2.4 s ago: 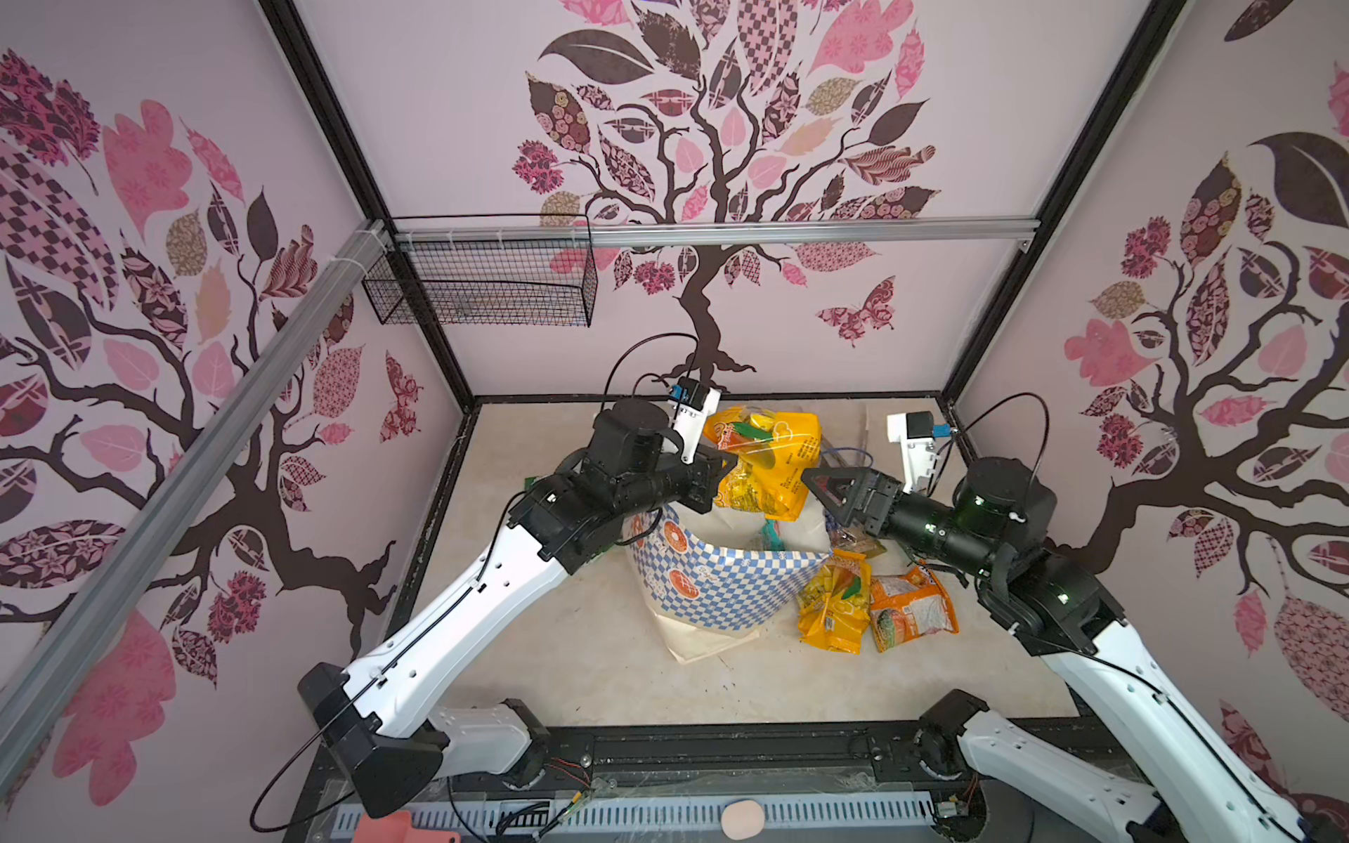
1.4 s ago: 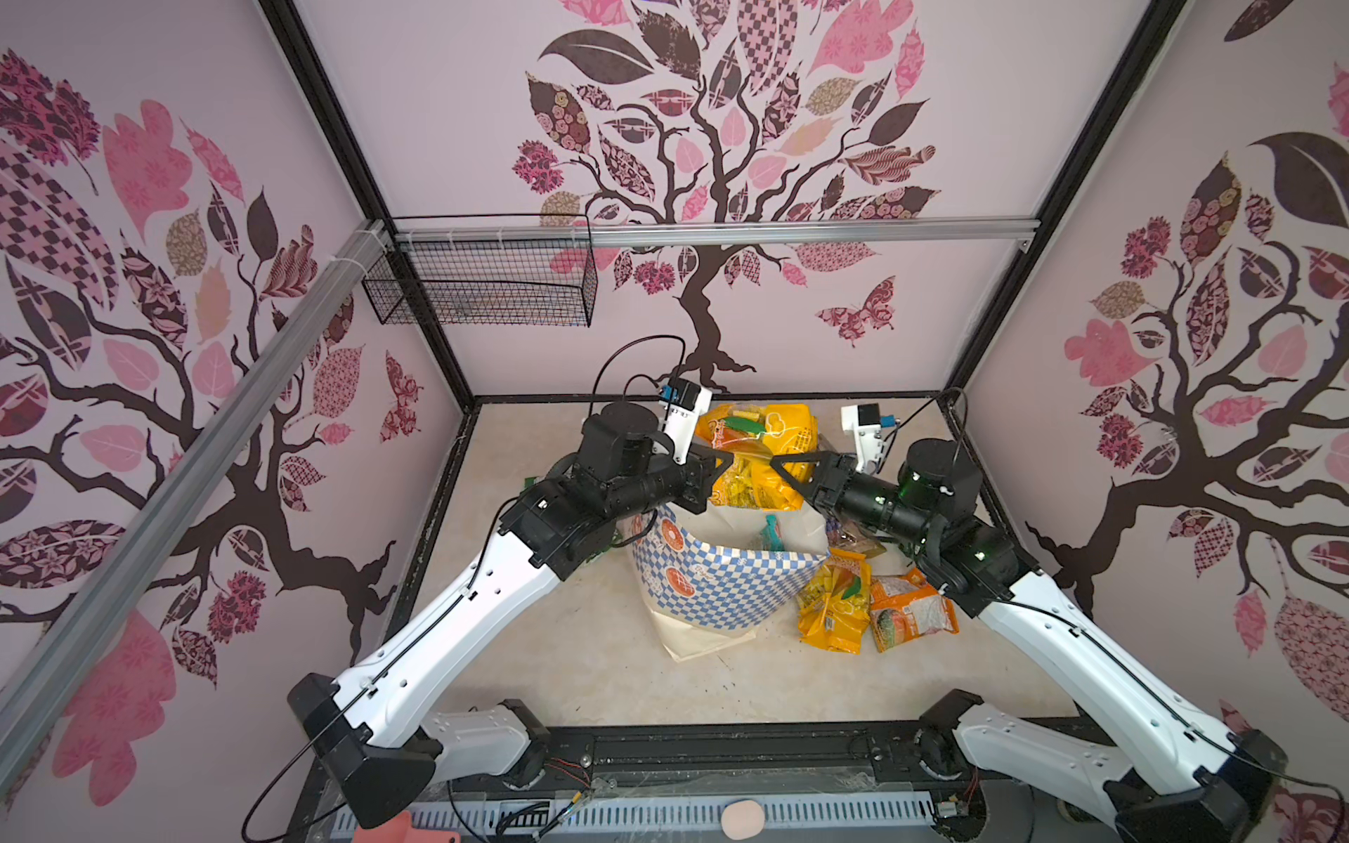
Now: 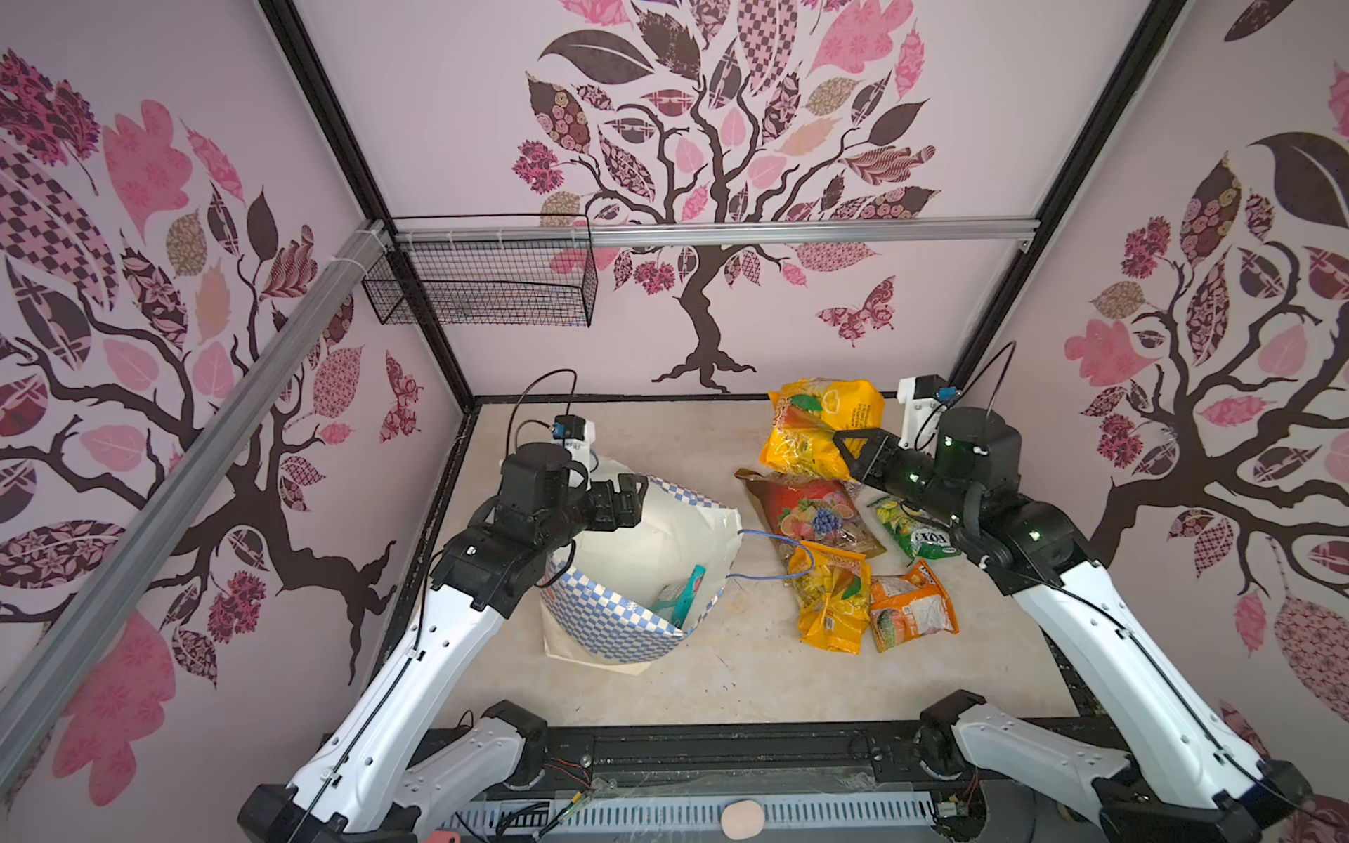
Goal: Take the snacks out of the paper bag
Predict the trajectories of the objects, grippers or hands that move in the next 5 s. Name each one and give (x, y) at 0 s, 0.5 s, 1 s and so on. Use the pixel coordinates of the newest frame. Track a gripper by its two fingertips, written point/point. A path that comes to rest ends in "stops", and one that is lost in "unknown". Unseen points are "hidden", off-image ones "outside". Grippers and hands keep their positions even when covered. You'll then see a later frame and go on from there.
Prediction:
yellow snack pouch: (822, 428) (793, 459) (764, 491) (736, 523) stops
robot's left gripper: (593, 481)/(647, 482) (590, 511)/(636, 507) (598, 504)/(642, 506) (608, 500)/(650, 504) (621, 494)/(659, 501) (669, 488)/(702, 496) (701, 469)/(735, 484) (606, 457)/(663, 473) (567, 510)/(619, 516) (565, 506)/(617, 511) (540, 510)/(597, 514)
robot's right gripper: (834, 436)/(840, 438) (774, 495)/(779, 499) (730, 490)/(756, 506) (777, 450)/(810, 465) (749, 515)/(784, 527) (745, 516)/(751, 518) (748, 495)/(752, 496) (652, 565)/(668, 560) (638, 599)/(664, 585) (613, 628)/(652, 595) (606, 638)/(645, 605)

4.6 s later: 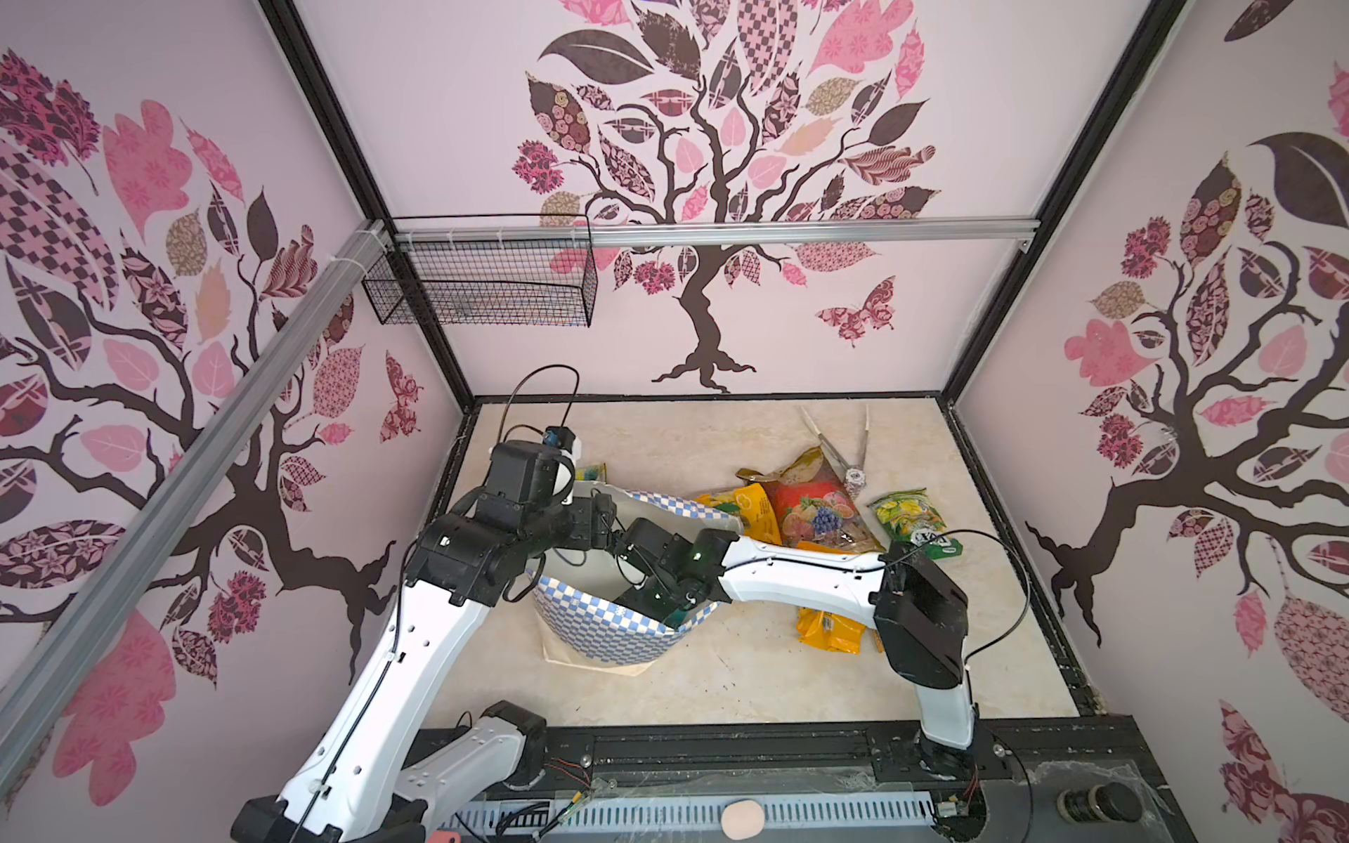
teal snack packet: (668, 611) (665, 616) (662, 622) (661, 626) (663, 625) (658, 628) (658, 628) (658, 628) (658, 628) (651, 632) (644, 636)
robot's left gripper: (561, 505)/(614, 510) (539, 512)/(596, 516) (536, 525)/(591, 525) (543, 520)/(596, 518) (552, 510)/(604, 508) (584, 490)/(633, 499) (606, 491)/(650, 509) (618, 498)/(666, 524) (521, 479)/(590, 494) (506, 526)/(558, 511) (539, 533)/(582, 518)
robot's right gripper: (612, 631)/(653, 597) (605, 641)/(644, 608) (616, 635)/(631, 623) (636, 614)/(638, 613) (645, 593)/(646, 592) (645, 568)/(647, 567) (633, 552)/(635, 551) (624, 539)/(632, 536) (630, 571)/(651, 562) (633, 612)/(661, 592) (620, 646)/(660, 613)

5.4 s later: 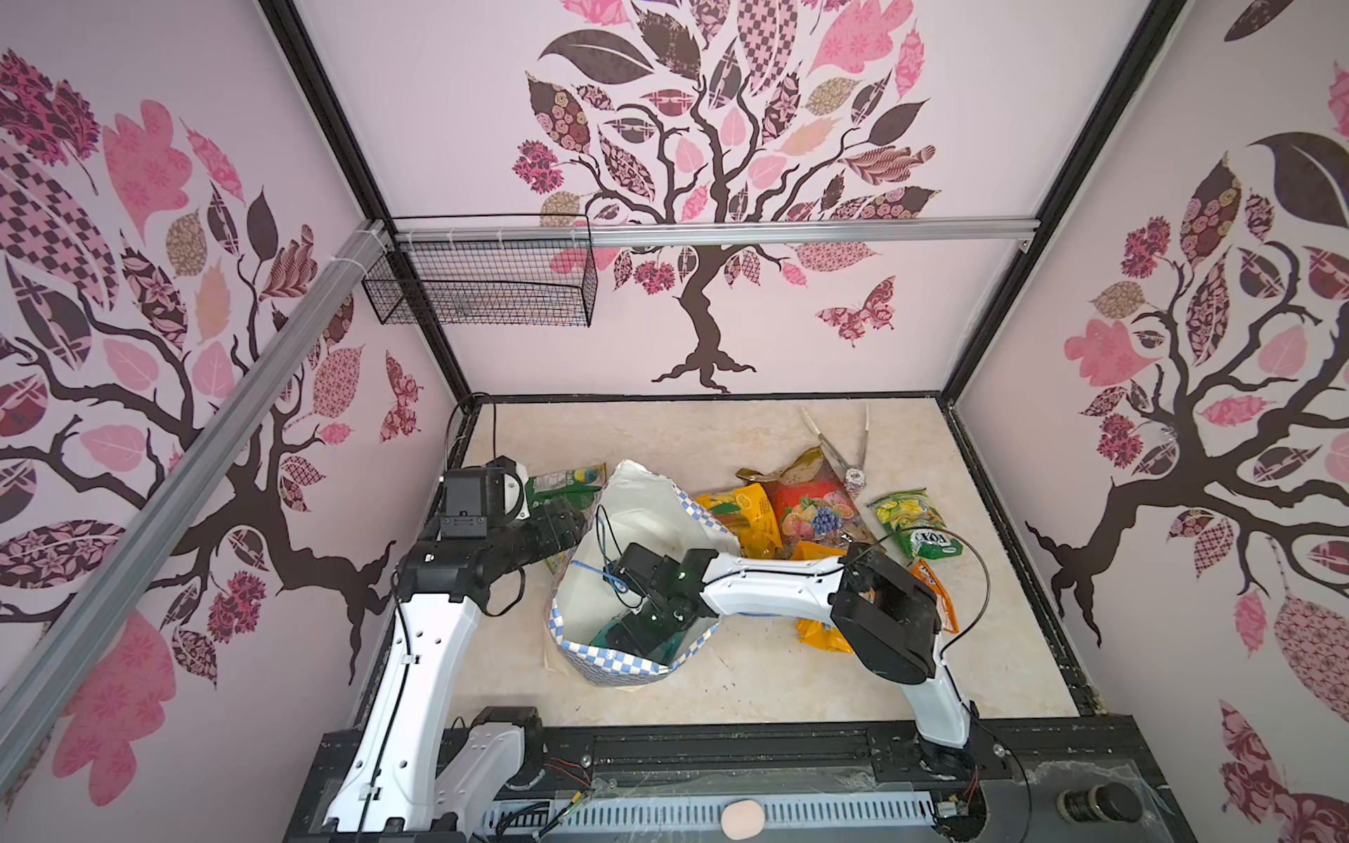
teal snack packet: (639, 639) (630, 633) (640, 619) (641, 580) (654, 533) (678, 513) (712, 535) (747, 558) (762, 585) (752, 601) (750, 603)
robot's left gripper: (541, 536)/(583, 519) (540, 534)/(583, 516) (533, 534)/(580, 515) (532, 534)/(580, 515) (525, 537)/(576, 516) (488, 487)/(550, 466) (581, 458)/(632, 472) (684, 531)/(721, 587) (686, 538)/(726, 597) (679, 527)/(723, 583) (639, 486)/(697, 525)
robot's right gripper: (615, 663)/(654, 630) (624, 644)/(631, 638) (636, 627)/(645, 619) (636, 577)/(645, 571) (648, 521)/(659, 517) (679, 469)/(691, 464) (819, 445)/(829, 447) (794, 555)/(803, 556) (747, 585)/(755, 586) (738, 594)/(756, 595) (759, 522)/(801, 524)

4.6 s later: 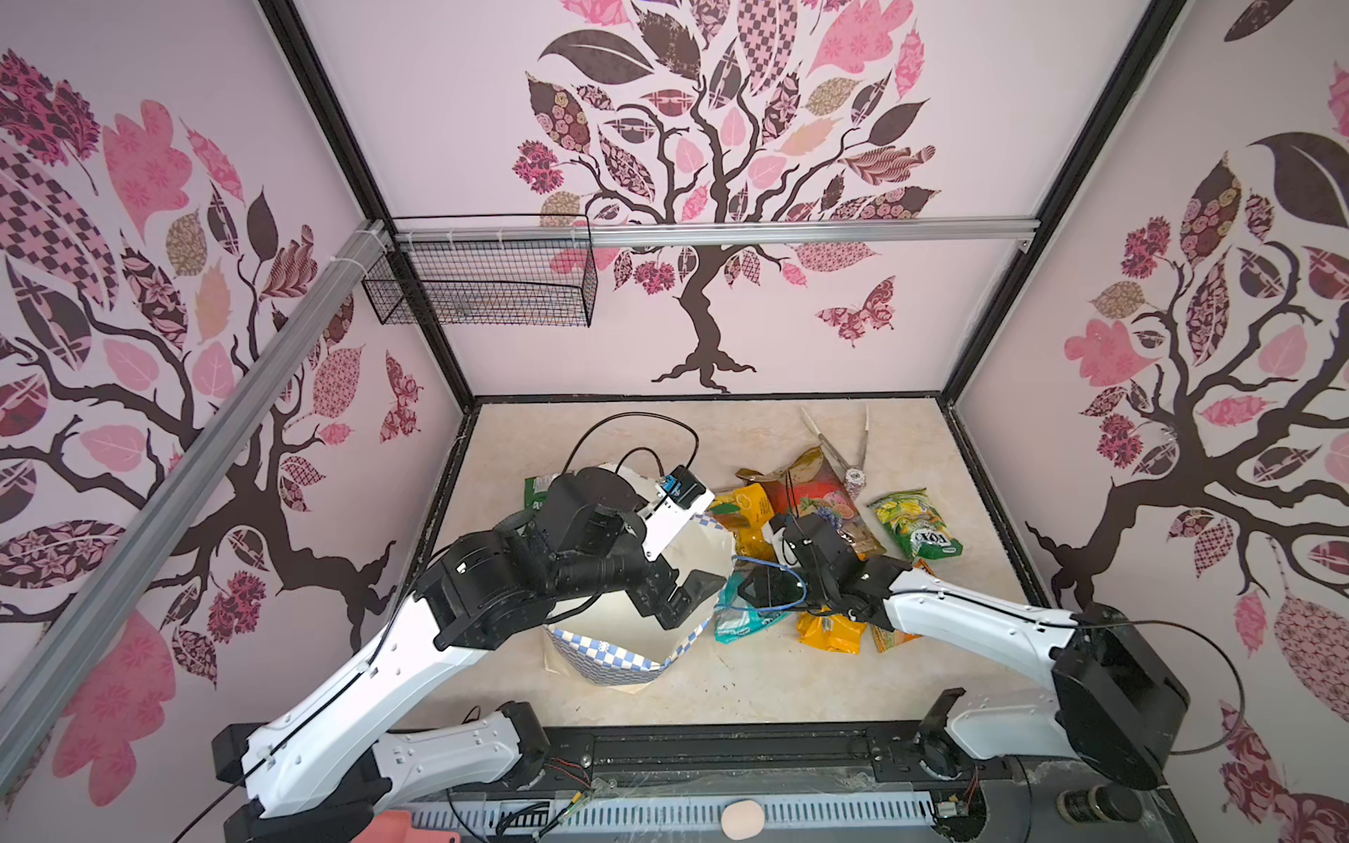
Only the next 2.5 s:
robot's left gripper: (678, 526)/(722, 582) (609, 462)/(671, 487) (456, 444)/(515, 420) (443, 530)/(499, 502) (489, 537)/(537, 518) (519, 506)/(569, 499)
robot's right gripper: (739, 590)/(760, 591) (787, 498)/(833, 505) (888, 475)/(937, 500) (888, 515)/(939, 536) (874, 504)/(926, 516) (870, 499)/(922, 509)

